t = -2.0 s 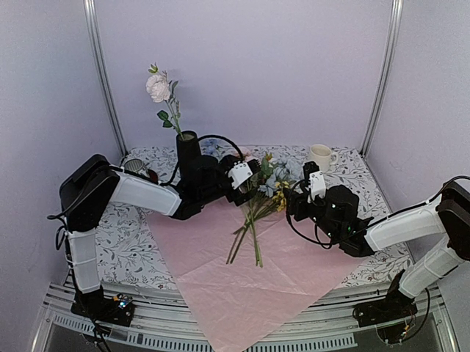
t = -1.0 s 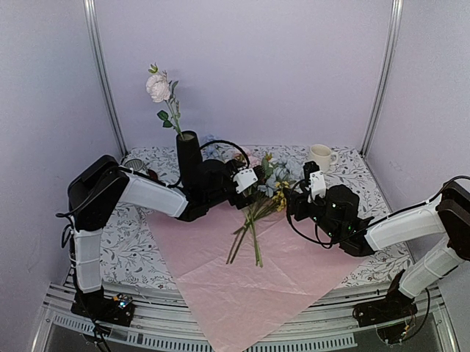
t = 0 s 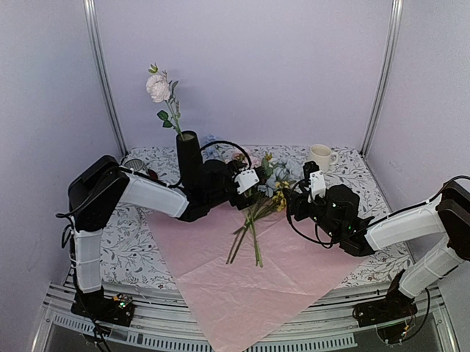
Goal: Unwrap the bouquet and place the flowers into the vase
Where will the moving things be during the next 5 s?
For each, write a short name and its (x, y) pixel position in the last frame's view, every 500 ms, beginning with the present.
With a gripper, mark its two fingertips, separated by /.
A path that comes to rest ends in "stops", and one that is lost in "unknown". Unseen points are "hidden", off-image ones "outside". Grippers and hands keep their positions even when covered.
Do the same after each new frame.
pink rose stem with two large blooms: (248, 192) (248, 192) (248, 192) (248, 192) (248, 192) (248, 192) (248, 192) (248, 192) (250, 181) (252, 167) (243, 119)
robot's left gripper: (246, 165)/(259, 192) (245, 164)/(259, 190) (245, 164)/(259, 190) (241, 166)/(255, 193) (220, 154)/(242, 179) (204, 180)/(227, 198) (203, 183)/(226, 200) (202, 180)/(226, 198) (202, 181)/(225, 199) (206, 183)/(229, 193) (227, 163)/(231, 170)
robot's right gripper: (284, 189)/(299, 184) (284, 189)/(299, 184) (284, 189)/(299, 184) (285, 188)/(300, 183) (286, 188)/(301, 184) (269, 206)/(278, 204) (251, 227)/(258, 227) (249, 231)/(255, 231) (255, 224)/(256, 224) (266, 215)/(267, 215) (261, 202)/(262, 201)

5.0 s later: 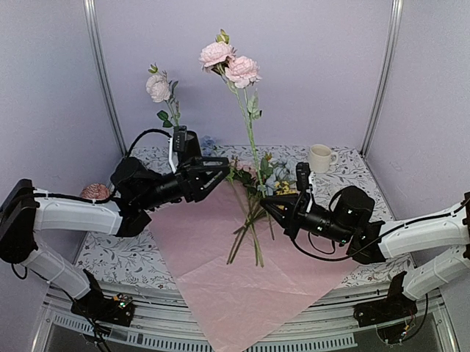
pink rose stem with two large blooms: (242, 115) (230, 122) (217, 130) (194, 129) (168, 103) (155, 73) (152, 57) (161, 59) (182, 97) (201, 109) (200, 108)
robot's left gripper: (227, 160)/(228, 168) (229, 160)/(225, 169) (228, 161)/(226, 165) (210, 160)/(210, 160) (180, 130)/(181, 131) (160, 92)/(160, 92) (161, 77)/(162, 77) (170, 78)/(171, 78) (173, 120)/(187, 121) (164, 148)/(186, 148) (160, 177)/(182, 175)
robot's right gripper: (261, 202)/(261, 201) (249, 211)/(249, 210) (244, 219)/(244, 218) (254, 214)/(263, 202) (275, 191)/(295, 180) (270, 206)/(291, 195) (271, 205)/(292, 194) (271, 205)/(293, 193) (271, 205)/(292, 194) (262, 208)/(283, 196) (259, 213)/(274, 209)

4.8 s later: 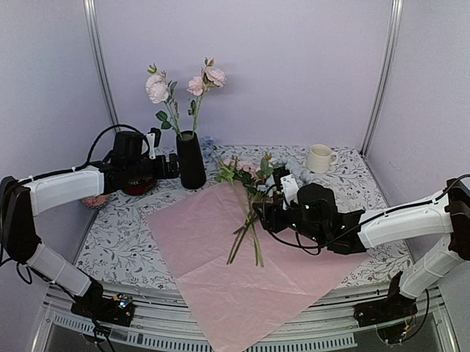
yellow flower bunch: (268, 204) (268, 204) (268, 204) (268, 204) (268, 204) (267, 203) (270, 200) (281, 189) (281, 201) (282, 213) (282, 219)
robot's left gripper: (161, 166)/(184, 164) (175, 187)/(192, 189) (182, 185)/(197, 192) (181, 184)/(196, 191) (182, 184)/(197, 191) (184, 187)/(200, 194) (184, 186)/(200, 194) (185, 187)/(200, 195) stops
robot's right gripper: (254, 206)/(273, 198) (247, 211)/(262, 208) (246, 222)/(263, 224) (258, 219)/(272, 226) (256, 211)/(267, 218) (253, 210)/(262, 216) (259, 213)/(261, 215) (277, 204)/(278, 205) (287, 218)/(295, 219) (259, 228)/(268, 226) (255, 237)/(264, 234)

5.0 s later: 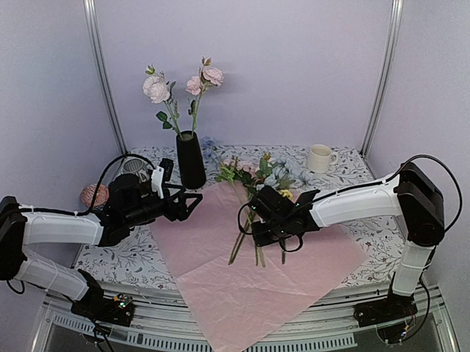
long-stemmed blue flower: (233, 189) (233, 189) (233, 189) (233, 189) (238, 175) (255, 134) (244, 105) (218, 111) (209, 122) (205, 121) (200, 124)
robot's left gripper: (186, 189)/(202, 197) (187, 190)/(203, 199) (187, 190)/(203, 198) (187, 189)/(203, 198) (187, 189)/(203, 198) (188, 190)/(204, 199) (190, 186)/(206, 196) (188, 159)/(200, 168) (208, 159)/(211, 174) (210, 141)/(209, 159) (218, 143)/(217, 153)
robot's right gripper: (255, 237)/(264, 234) (249, 232)/(257, 230) (252, 233)/(259, 231) (255, 235)/(258, 234) (260, 226)/(261, 226) (274, 210)/(275, 210) (272, 186)/(273, 186) (261, 218)/(262, 217) (257, 224)/(257, 223) (252, 224)/(252, 223) (250, 226)/(251, 225)

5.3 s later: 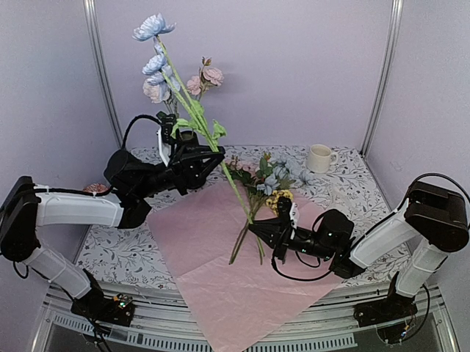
long-stemmed blue flower: (199, 125) (201, 123) (157, 93) (131, 66) (145, 60) (166, 79) (175, 90) (177, 97) (181, 99) stops
robot's left gripper: (224, 150)/(223, 155) (220, 151)/(220, 151) (166, 127)/(167, 127) (138, 62)/(139, 62) (147, 63)/(148, 63) (167, 82)/(167, 82) (180, 102)/(181, 102) (176, 112)/(183, 111) (173, 137)/(188, 134) (167, 150)/(184, 149) (162, 168)/(186, 167)
robot's right gripper: (250, 226)/(250, 225) (245, 234)/(252, 218) (250, 235)/(263, 210) (252, 232)/(267, 208) (252, 232)/(267, 207) (252, 232)/(266, 208) (252, 233)/(266, 208) (252, 234)/(265, 208) (252, 233)/(266, 208) (252, 231)/(268, 206) (249, 199)/(275, 186)

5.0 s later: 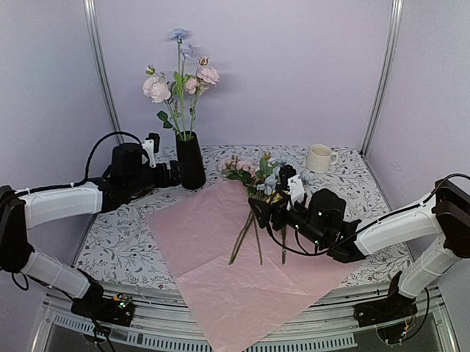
white rose stem with leaves and bud: (258, 198) (258, 198) (258, 198) (258, 198) (258, 198) (258, 198) (258, 198) (259, 198) (259, 197) (262, 184) (264, 172)
robot's left gripper: (161, 168)/(185, 167) (164, 182)/(185, 185) (179, 183)/(198, 190) (182, 182)/(201, 190) (184, 182)/(203, 191) (185, 181)/(204, 191) (185, 179)/(204, 191) (185, 179)/(205, 191) (186, 180)/(206, 192) stops
robot's right gripper: (249, 200)/(275, 187) (249, 202)/(268, 196) (247, 209)/(261, 207) (246, 213)/(261, 213) (250, 209)/(265, 211) (248, 209)/(260, 212) (242, 209)/(252, 212) (244, 212)/(254, 215) (246, 214)/(255, 217) (252, 216)/(253, 216) (257, 190)/(258, 191)

